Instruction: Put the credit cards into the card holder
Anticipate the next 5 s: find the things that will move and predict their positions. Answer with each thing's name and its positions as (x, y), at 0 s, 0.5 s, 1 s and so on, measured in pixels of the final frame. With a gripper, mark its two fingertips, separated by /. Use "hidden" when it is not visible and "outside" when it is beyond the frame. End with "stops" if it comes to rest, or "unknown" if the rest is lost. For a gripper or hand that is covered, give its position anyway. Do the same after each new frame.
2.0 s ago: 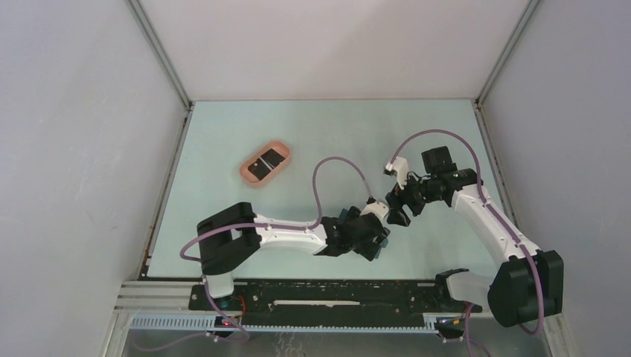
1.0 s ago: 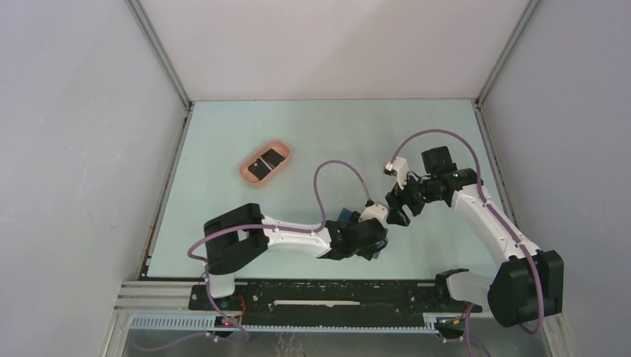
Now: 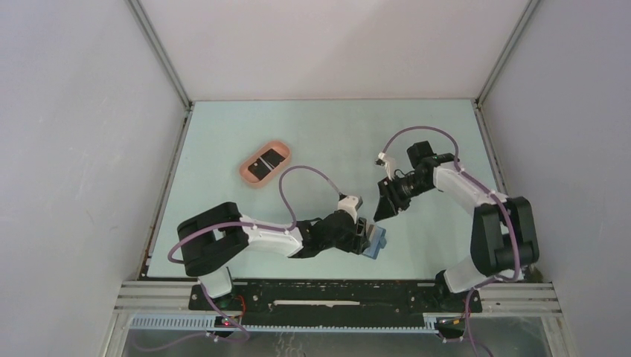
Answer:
robot's left gripper: (356, 239)/(369, 243) (357, 239)/(369, 242) (358, 239)/(370, 242) (358, 239)/(370, 242) (358, 238)/(374, 242) (349, 236)/(362, 237) (332, 227)/(346, 229) (306, 206)/(322, 209) (259, 161)/(280, 155) (262, 156)/(272, 153) (271, 166)/(272, 166)
robot's right gripper: (374, 219)/(379, 215) (373, 222)/(377, 220) (372, 222)/(380, 221) (366, 223)/(370, 223) (359, 222)/(363, 224) (357, 220)/(360, 222) (360, 216)/(363, 218) (361, 211)/(363, 208) (359, 202)/(361, 186) (356, 209)/(358, 194) (357, 208)/(359, 194)

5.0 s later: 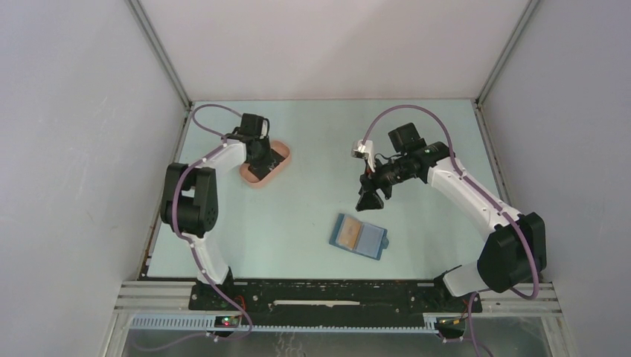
pink oval tray: (265, 164) (281, 178) (297, 193) (299, 198) (300, 199) (300, 199) (300, 199) (304, 206) (303, 219) stops
white card with black stripe: (266, 164) (282, 177) (298, 193) (300, 198) (301, 199) (301, 199) (301, 199) (305, 206) (305, 219) stops
black card: (265, 165) (281, 179) (297, 194) (299, 200) (300, 201) (300, 201) (300, 201) (304, 208) (303, 221) stops
robot's left gripper: (270, 166)/(272, 166) (286, 185)/(288, 185) (300, 218)/(301, 218) (295, 215)/(299, 215) (294, 194)/(303, 192) (269, 197)/(287, 191) (275, 201)/(292, 195) (285, 208)/(295, 201) (290, 215)/(300, 207) (290, 222)/(301, 211) (292, 223)/(303, 210)
robot's right gripper: (357, 208)/(359, 194) (358, 207)/(361, 193) (358, 208)/(361, 196) (354, 214)/(356, 203) (335, 186)/(340, 178) (303, 169)/(312, 159) (309, 175)/(312, 171) (323, 186)/(323, 186) (323, 202)/(327, 200) (314, 197)/(322, 189) (307, 203)/(311, 199)

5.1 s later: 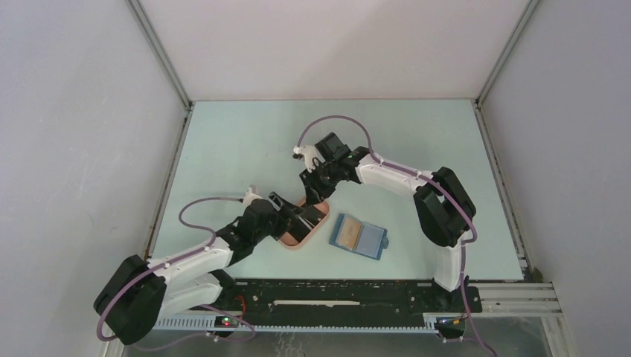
robot's left gripper: (292, 223)/(303, 210) (295, 222)/(307, 209) (300, 218)/(311, 205) (304, 212)/(314, 200) (297, 217)/(308, 203) (288, 216)/(300, 204) (292, 216)/(304, 205) (295, 221)/(305, 211) (299, 219)/(310, 209) (300, 219)/(311, 209) (296, 223)/(307, 211)

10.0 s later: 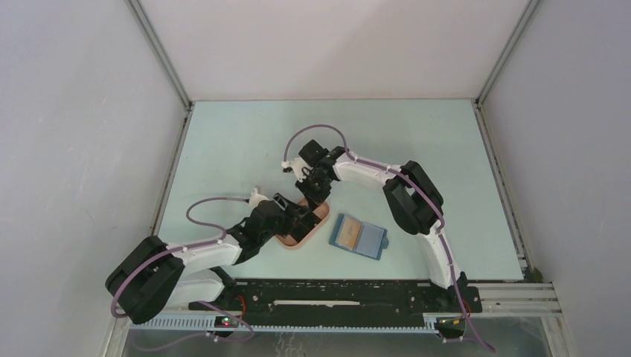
robot's left gripper: (298, 219)/(307, 208) (303, 204)/(309, 196) (304, 212)/(310, 204) (294, 220)/(304, 211) (296, 223)/(308, 213) (302, 220)/(312, 211) (304, 219)/(309, 215) (307, 211)/(310, 208) (307, 217)/(313, 209) stops

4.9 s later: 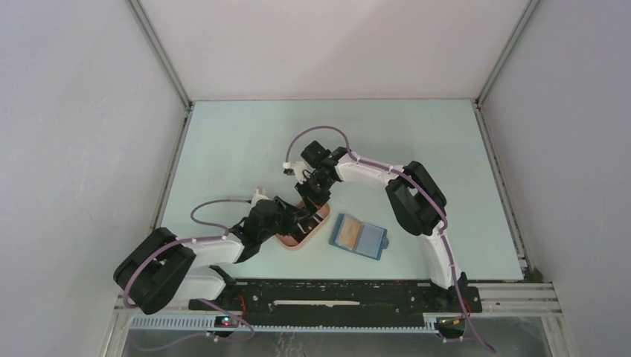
white card with black stripe: (307, 221) (307, 221) (305, 221) (302, 221) (300, 216) (306, 211) (334, 233) (351, 235) (358, 227) (365, 223) (367, 226)
robot's left gripper: (303, 218)/(308, 212) (303, 220)/(307, 214) (300, 220)/(303, 215) (298, 220)/(298, 220) (294, 213)/(294, 213) (302, 210)/(302, 210) (335, 233)/(335, 233) (345, 236)/(345, 236) (342, 227)/(345, 233) (327, 220)/(335, 228) (329, 224)/(338, 230)
robot's right gripper: (309, 217)/(309, 217) (310, 214)/(310, 214) (309, 214)/(309, 214) (309, 214)/(309, 214) (307, 205)/(307, 205) (342, 217)/(343, 191) (364, 231)/(362, 209) (357, 231)/(354, 219) (355, 229)/(355, 229) (374, 217)/(374, 217) (375, 219)/(375, 219)

